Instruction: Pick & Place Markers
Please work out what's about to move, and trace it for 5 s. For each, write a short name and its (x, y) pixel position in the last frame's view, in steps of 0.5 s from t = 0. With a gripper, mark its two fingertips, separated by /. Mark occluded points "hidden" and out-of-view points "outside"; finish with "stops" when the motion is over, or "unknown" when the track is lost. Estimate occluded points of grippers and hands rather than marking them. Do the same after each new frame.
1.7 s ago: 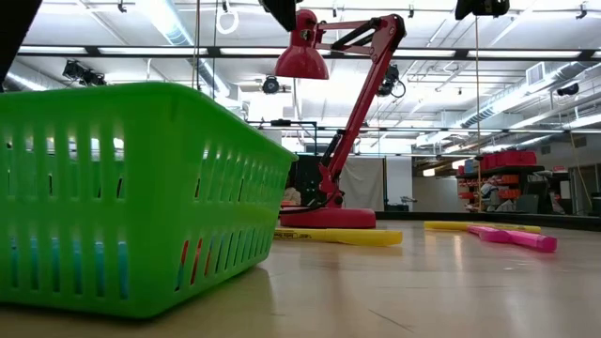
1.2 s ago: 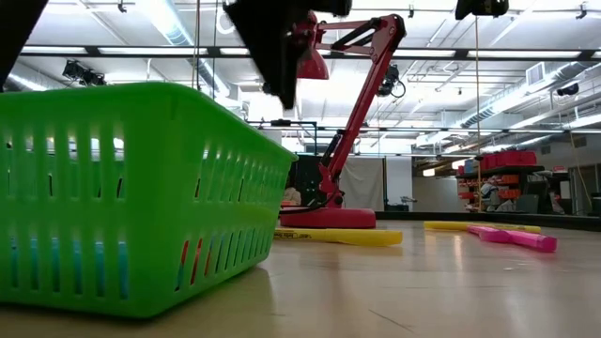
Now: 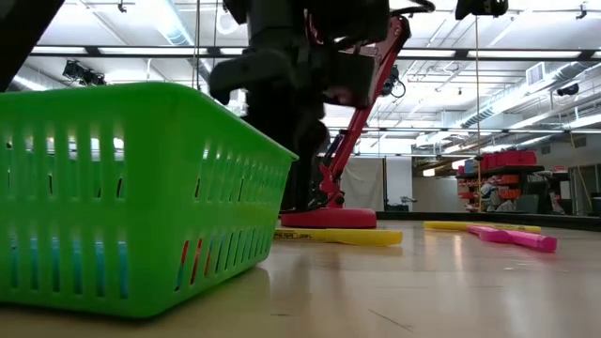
yellow highlighter: (334, 236) (334, 236) (335, 236) (340, 229) (345, 187) (353, 134) (333, 121) (314, 108) hidden hidden hidden
red desk lamp: (348, 120) (353, 121) (357, 121) stops
robot's left gripper: (308, 211)/(297, 210) (303, 241)/(291, 244) (301, 244)/(296, 244) (305, 239)/(304, 239) (302, 199)/(301, 198) (321, 146)/(321, 145) (304, 140)/(303, 139) (290, 121)/(289, 120) (246, 132)/(244, 131) (194, 162)/(192, 162) (195, 165)/(191, 162)
robot's right gripper: (461, 17)/(461, 17) (461, 17)/(461, 17) (461, 17)/(461, 17) (461, 17)/(461, 17) (461, 17)/(461, 17) (461, 17)/(461, 17) (461, 17)/(461, 17) (461, 17)/(461, 17) (456, 17)/(456, 17) (445, 28)/(445, 28) (439, 29)/(439, 29)

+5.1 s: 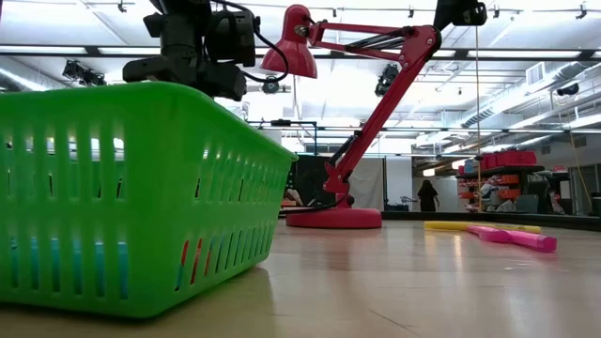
yellow highlighter: (482, 226) (482, 226) (482, 226) (482, 226) (482, 226) (482, 226) (482, 226) (490, 204) (500, 146) (484, 80) (469, 14)
robot's right gripper: (439, 29)/(439, 29) (444, 33)/(447, 40) (463, 71)/(465, 81) (489, 139)/(486, 143) (501, 187)/(498, 190) (511, 231)/(505, 228) (517, 236)/(515, 236) (520, 206)/(520, 206) (531, 144)/(531, 144) (508, 75)/(509, 75) (466, 18)/(467, 19)

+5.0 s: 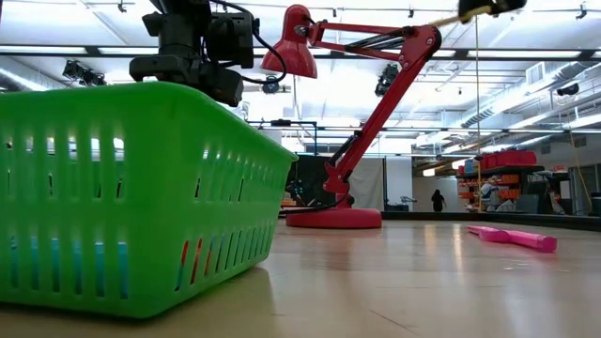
robot's left gripper: (190, 167)/(184, 160) (190, 167)/(184, 160) (190, 167)/(184, 161) (191, 167)/(185, 160) (238, 42)/(234, 24) outside outside outside outside outside outside
robot's right gripper: (466, 18)/(467, 19) outside outside outside outside outside outside outside outside outside outside

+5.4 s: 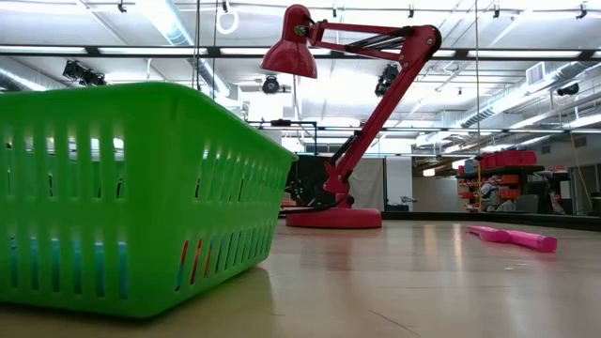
yellow highlighter: hidden hidden (237, 62) (227, 115) hidden hidden hidden hidden hidden hidden hidden
robot's left gripper: outside (236, 36)/(236, 34) (227, 77)/(226, 75) (220, 136)/(219, 135) (203, 185)/(200, 184) (203, 189)/(194, 189) (210, 174)/(196, 170) (287, 63)/(286, 46) outside outside outside

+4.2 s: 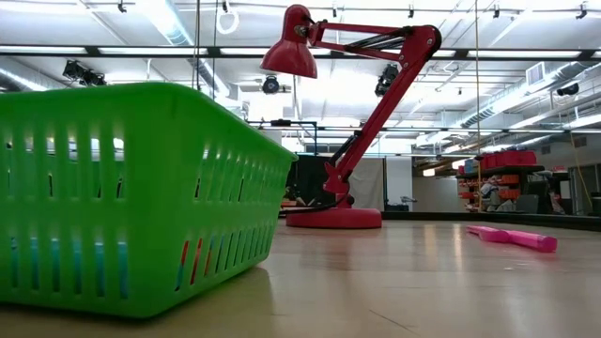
pink highlighter: (524, 239) (524, 239) (524, 239) (524, 239) (524, 239) (524, 239) (524, 239) (524, 239) (524, 239) (511, 237) (514, 238)
pink highlighter: (487, 233) (487, 233) (487, 233) (487, 233) (487, 233) (487, 233) (487, 233) (487, 233) (472, 233) (465, 232) (466, 233)
robot's right gripper: outside outside outside outside (536, 16)/(478, 40) (545, 80)/(489, 99) (550, 159)/(491, 162) (547, 203)/(488, 197) (558, 236)/(495, 227) (561, 241)/(514, 237) (546, 241)/(543, 241)

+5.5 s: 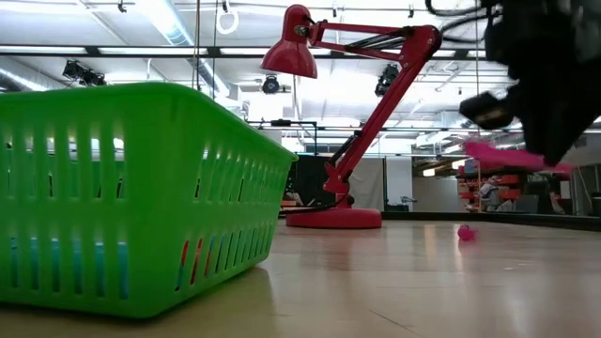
pink highlighter: (518, 160) (528, 7) hidden hidden hidden hidden hidden hidden hidden hidden (240, 1)
robot's right gripper: (546, 167)/(544, 168) (538, 16)/(535, 17) outside outside outside outside outside outside outside outside outside

